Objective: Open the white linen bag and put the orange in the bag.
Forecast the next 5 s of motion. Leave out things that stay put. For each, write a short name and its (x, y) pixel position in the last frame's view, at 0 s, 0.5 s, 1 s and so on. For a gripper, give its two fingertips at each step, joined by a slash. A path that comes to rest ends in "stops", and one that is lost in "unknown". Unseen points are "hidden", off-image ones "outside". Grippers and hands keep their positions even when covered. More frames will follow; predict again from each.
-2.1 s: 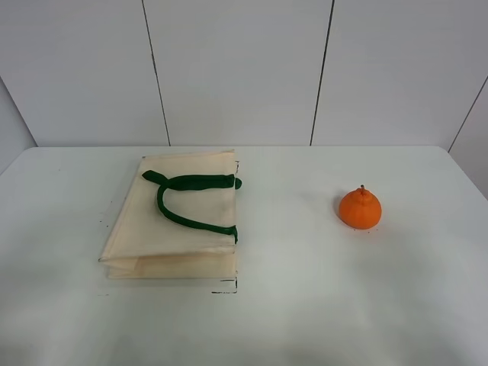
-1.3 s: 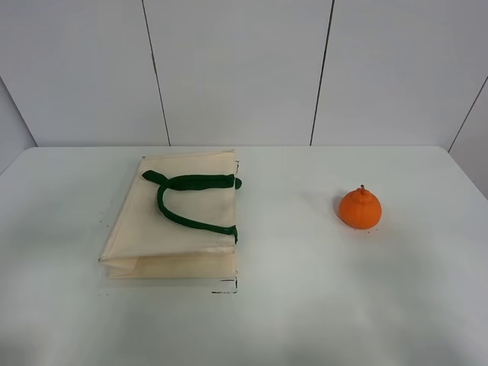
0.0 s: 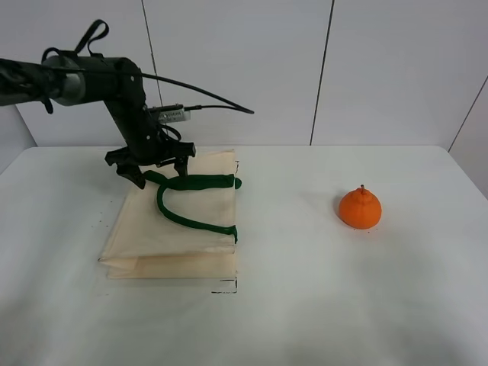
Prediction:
white linen bag with green handles: (178, 217) (178, 217) (175, 211) (173, 205) (177, 199) (183, 194) stops
orange: (360, 208) (360, 208) (360, 208) (360, 208) (360, 208) (360, 208) (360, 209) (362, 209) (366, 207) (337, 113) (268, 145)
left gripper: (143, 189)/(184, 179) (144, 214)/(184, 211) (139, 158)/(166, 157) (134, 102)/(147, 102) (133, 64)/(139, 65) (133, 50)/(140, 50) stops
right gripper: outside outside outside outside outside outside (356, 194)/(403, 186) (342, 212)/(377, 203) (359, 209)/(371, 199) (330, 116)/(343, 106) (261, 146)/(274, 136)

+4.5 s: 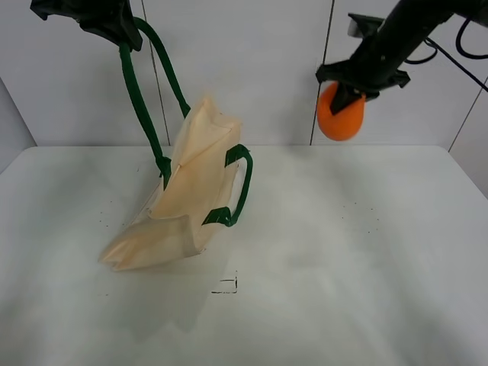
white linen bag with green handles: (183, 194) (183, 194) (183, 194) (187, 196) (191, 197) (192, 197) (192, 197) (192, 197) (192, 198) (195, 207) (195, 214)
orange: (340, 112) (271, 143) (201, 175) (193, 190) (185, 205) (184, 207) (184, 207) (184, 207) (184, 208) (187, 210) hidden
left gripper: (133, 50)/(140, 50) (133, 50)/(140, 50) (133, 50)/(140, 50) (135, 50)/(141, 51) (137, 51)/(143, 51) (137, 51)/(143, 51) (137, 51)/(143, 51) (137, 51)/(143, 51) (137, 53)/(144, 53) (140, 78)/(147, 78) (133, 112)/(156, 114)
right gripper: (333, 114)/(345, 104) (264, 145)/(277, 135) (195, 175)/(208, 165) (250, 163)/(277, 154) (305, 150)/(345, 143) (347, 149)/(393, 145) (372, 155)/(423, 152) outside outside outside outside

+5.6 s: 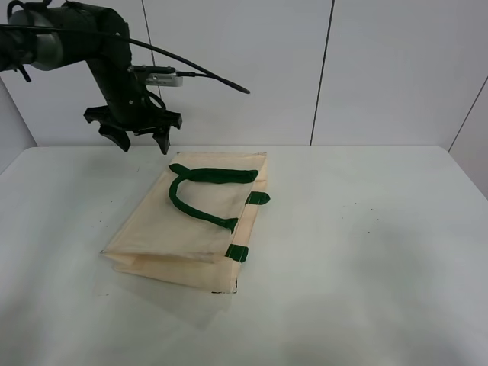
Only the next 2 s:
left gripper: (126, 151)/(165, 154) (69, 161)/(110, 158) (31, 180)/(77, 177) outside outside

